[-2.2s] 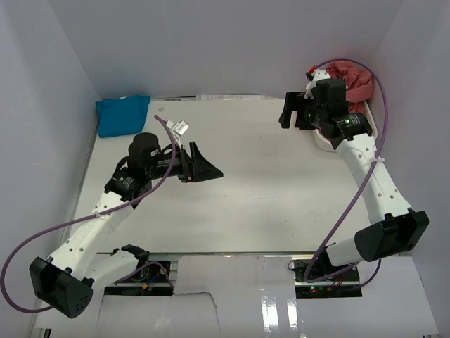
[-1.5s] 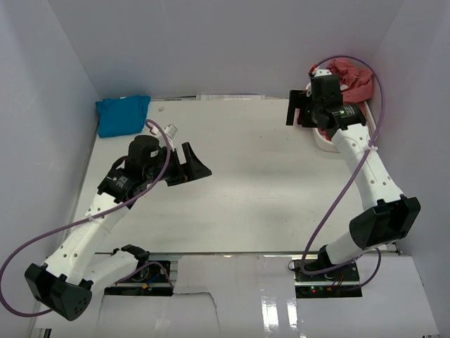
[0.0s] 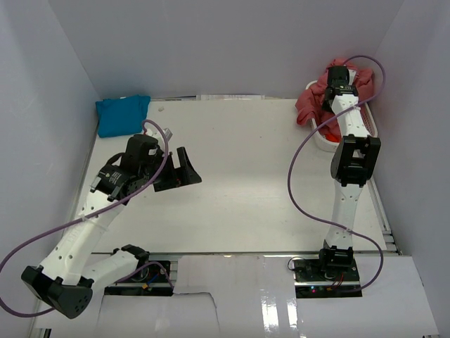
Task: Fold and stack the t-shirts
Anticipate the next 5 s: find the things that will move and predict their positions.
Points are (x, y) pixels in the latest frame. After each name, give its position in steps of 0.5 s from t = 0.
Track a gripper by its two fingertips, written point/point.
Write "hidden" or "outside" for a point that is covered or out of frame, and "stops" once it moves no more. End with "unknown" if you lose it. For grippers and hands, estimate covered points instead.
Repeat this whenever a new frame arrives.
salmon pink t-shirt: (340, 95) (340, 95) (340, 95) (337, 94) (304, 107) (243, 168) (225, 207) (234, 214) (239, 215) stops
robot's left gripper: (180, 184)/(201, 179) (181, 187)/(201, 182) (180, 189)/(201, 184) (181, 189)/(202, 183) (180, 189)/(200, 183) (173, 188)/(194, 183) (166, 186)/(189, 180) (166, 191)/(188, 183) (166, 196)/(189, 188) (158, 198)/(181, 187) (157, 199)/(179, 187)
robot's right gripper: (331, 111)/(338, 113) (333, 110)/(333, 110) (328, 105)/(337, 108) (327, 98)/(327, 98) (268, 62)/(268, 62) (255, 114)/(255, 114) (263, 176)/(263, 176) (301, 205)/(301, 205) (294, 196)/(321, 199) (252, 210)/(271, 202) (242, 210)/(258, 203)

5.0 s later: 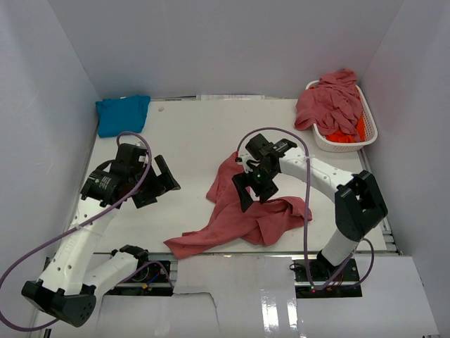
salmon pink t-shirt: (239, 215) (239, 215) (239, 215) (243, 208) (253, 199) (257, 196) stops
robot's left gripper: (157, 199)/(179, 187) (156, 202)/(177, 189) (156, 202)/(177, 189) (156, 202)/(177, 189) (156, 202)/(178, 189) (158, 203)/(180, 190) (148, 201)/(167, 184) stops
robot's right gripper: (243, 210)/(260, 203) (233, 202)/(246, 196) (238, 210)/(244, 207) (236, 192)/(236, 192) (279, 183)/(280, 183) (258, 158)/(272, 155) (217, 169)/(227, 164) (206, 162)/(215, 157) (203, 167)/(212, 162) (203, 168)/(211, 163) (208, 169)/(211, 168)

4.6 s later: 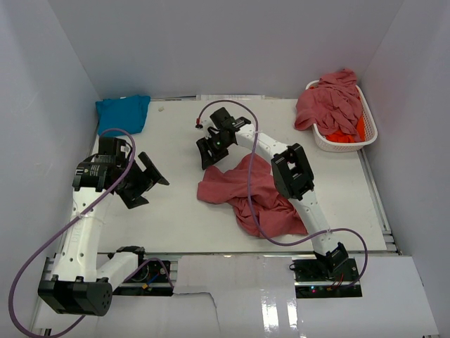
salmon pink t-shirt: (257, 196) (257, 196) (256, 194) (257, 189) (265, 185) (272, 193) (270, 194) stops
robot's left gripper: (149, 200)/(168, 183) (149, 200)/(167, 183) (149, 200)/(168, 182) (158, 184)/(176, 169) (184, 169)/(201, 159) (233, 167)/(246, 161) (252, 148)/(256, 143) (259, 138)/(260, 145) (271, 155)/(267, 161) (274, 180)/(272, 180) (265, 175)/(265, 175)
robot's right gripper: (203, 168)/(211, 164) (209, 169)/(211, 168) (212, 172)/(212, 172) (221, 119)/(221, 119) (280, 111)/(280, 111) (328, 135)/(328, 135) (320, 152)/(320, 152) (305, 140)/(305, 140) (291, 143)/(291, 143) (287, 149)/(287, 149) (295, 149)/(295, 149)

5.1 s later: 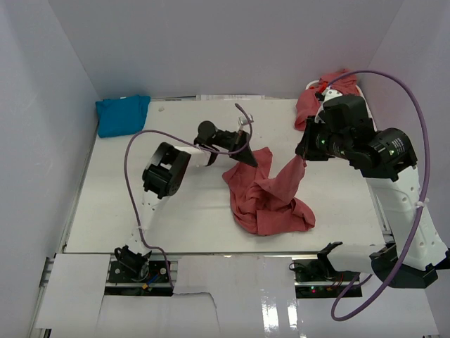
salmon pink t-shirt: (268, 196) (269, 196) (269, 196) (269, 196) (269, 196) (269, 197) (270, 198) (270, 198) (261, 194) (253, 161) (245, 150)
robot's left gripper: (257, 165)/(257, 165) (244, 131)/(244, 131) (251, 150)/(254, 152) (257, 148)/(262, 150) (260, 147)/(265, 150) (262, 146)/(267, 149) (268, 152)/(272, 154) (271, 153)/(271, 153) (227, 149)/(227, 149) (177, 92)/(177, 92) (147, 112)/(147, 112)
robot's right gripper: (297, 150)/(297, 150) (311, 152)/(311, 152) (311, 154)/(311, 154) (310, 155)/(310, 155) (309, 157)/(309, 157) (309, 159)/(309, 159) (309, 161)/(309, 161) (309, 161)/(309, 161) (317, 162)/(317, 162) (306, 118)/(306, 118) (307, 96)/(307, 96)

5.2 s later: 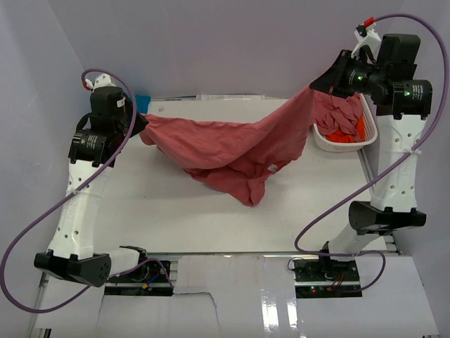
salmon pink t-shirt: (243, 146) (231, 145) (214, 174) (213, 176) (193, 186) (164, 208) (162, 226) (212, 194) (220, 190) stops
robot's left gripper: (143, 118)/(143, 118) (122, 121)/(122, 121) (131, 156)/(131, 156) (134, 142)/(134, 142) (121, 152)/(121, 152) (87, 159)/(87, 159) (98, 168)/(98, 168) (132, 141)/(132, 141) stops
robot's right gripper: (311, 85)/(311, 85) (323, 65)/(323, 65) (296, 116)/(296, 116) (278, 112)/(278, 112) (280, 134)/(280, 134) (193, 213)/(193, 213) (221, 189)/(221, 189) (342, 123)/(342, 123) (330, 139)/(330, 139) (317, 149)/(317, 149) (332, 111)/(332, 111)

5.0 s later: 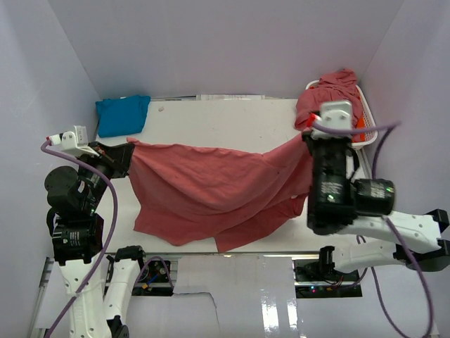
salmon pink t-shirt: (219, 190) (221, 183) (224, 171) (227, 157) (227, 152) (225, 157) (236, 172) (248, 186) (255, 227) (257, 276) (257, 266)
robot's left gripper: (132, 142)/(132, 142) (129, 145)/(129, 145) (130, 143)/(130, 143) (131, 141)/(131, 141) (131, 139)/(131, 139) (131, 140)/(131, 140) (127, 138)/(127, 138) (121, 156)/(121, 156) (94, 197)/(94, 197) (90, 199)/(90, 199) (86, 203)/(86, 203)
robot's right gripper: (332, 111)/(332, 111) (326, 93)/(326, 93) (332, 70)/(332, 70) (346, 55)/(346, 55) (344, 34)/(344, 34) (330, 75)/(330, 75) (339, 78)/(339, 78) (372, 113)/(372, 113) (409, 184)/(409, 184) outside outside

